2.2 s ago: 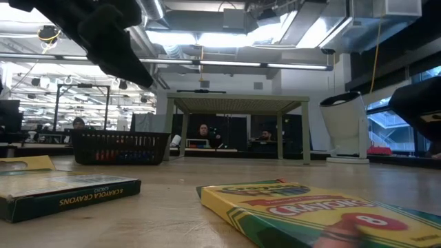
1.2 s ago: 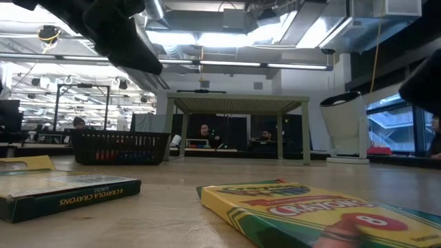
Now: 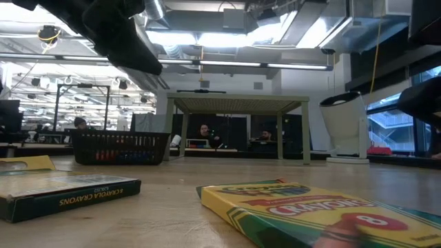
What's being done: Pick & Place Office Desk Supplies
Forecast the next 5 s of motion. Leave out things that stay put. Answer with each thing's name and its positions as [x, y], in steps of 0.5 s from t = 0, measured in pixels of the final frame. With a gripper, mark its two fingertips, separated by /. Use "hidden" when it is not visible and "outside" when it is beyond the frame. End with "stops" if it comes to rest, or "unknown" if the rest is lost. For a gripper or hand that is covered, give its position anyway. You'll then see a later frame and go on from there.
robot's left gripper: [160, 73]/[160, 69] [160, 72]/[160, 68] [154, 1]/outside outside outside outside outside outside outside [177, 43]/[177, 43] [145, 96]/[145, 96]
robot's right gripper: outside outside [286, 23]/[286, 24] outside outside outside outside outside outside outside outside

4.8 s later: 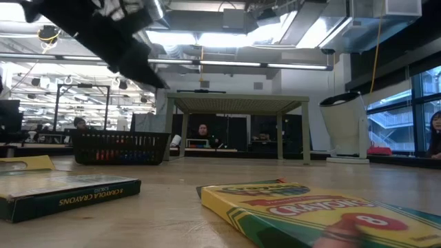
thin black cord: hidden [124, 115] [111, 120] hidden hidden hidden hidden hidden hidden hidden hidden
robot's left gripper: [163, 85]/[163, 85] [123, 103]/[124, 103] [111, 108]/[112, 108] [101, 109]/[109, 112] [127, 107]/[133, 108] [153, 84]/[158, 81] [155, 70]/[158, 65] [149, 62]/[151, 56] [147, 57]/[149, 52] [147, 57]/[149, 52] [149, 54]/[151, 47]

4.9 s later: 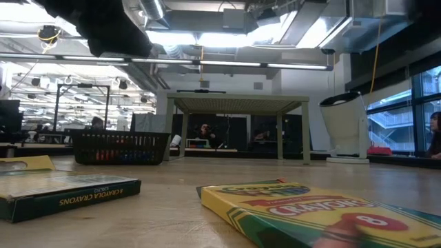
robot's left gripper: [149, 54]/[151, 48] [150, 52]/[152, 46] [168, 5]/outside outside outside outside outside outside outside outside outside

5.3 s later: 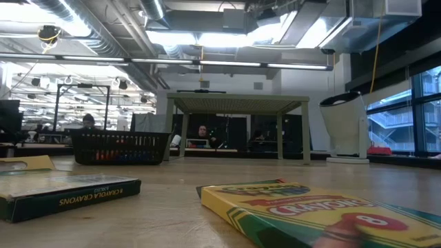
black plastic basket: [119, 147] [119, 147] [119, 147] [119, 147] [119, 147] [122, 147] [132, 148] stops
robot's left gripper: outside [164, 79]/[164, 79] [140, 106]/[140, 106] [113, 123]/[113, 123] [105, 126]/[109, 129] [106, 127]/[111, 131] [146, 121]/[148, 122] [151, 95]/[151, 93] [77, 82]/[72, 66] [18, 145]/[5, 133] [5, 180]/outside

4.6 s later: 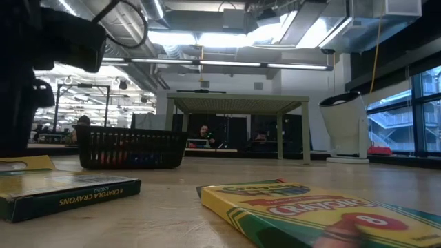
yellow and green crayon box: [50, 190] [39, 189] [29, 187] [83, 132] [156, 43] [181, 2] [110, 9] [10, 21] hidden hidden hidden
robot's left gripper: [13, 155]/outside [3, 183]/outside outside [23, 110]/[23, 110] [128, 3]/[128, 3] outside outside outside outside outside outside

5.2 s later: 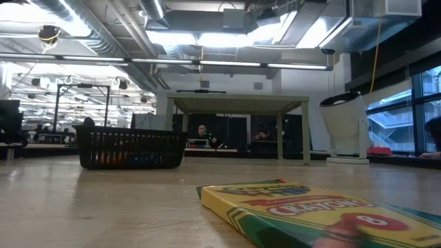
yellow and green crayon box: [317, 215] [317, 215] [317, 215] [317, 215] [317, 215] [317, 215] [317, 215] [316, 215] [300, 212] [286, 210] [279, 208]
robot's left gripper: outside outside outside outside [127, 11]/outside [209, 129]/[204, 116] [230, 148]/[227, 137] [228, 153]/[224, 142] [216, 176]/[210, 167] [227, 184]/[225, 176] [226, 184]/[225, 178]
robot's right gripper: outside outside outside/[292, 1] [316, 81]/[301, 100] [348, 64]/[328, 94] outside outside outside outside outside outside

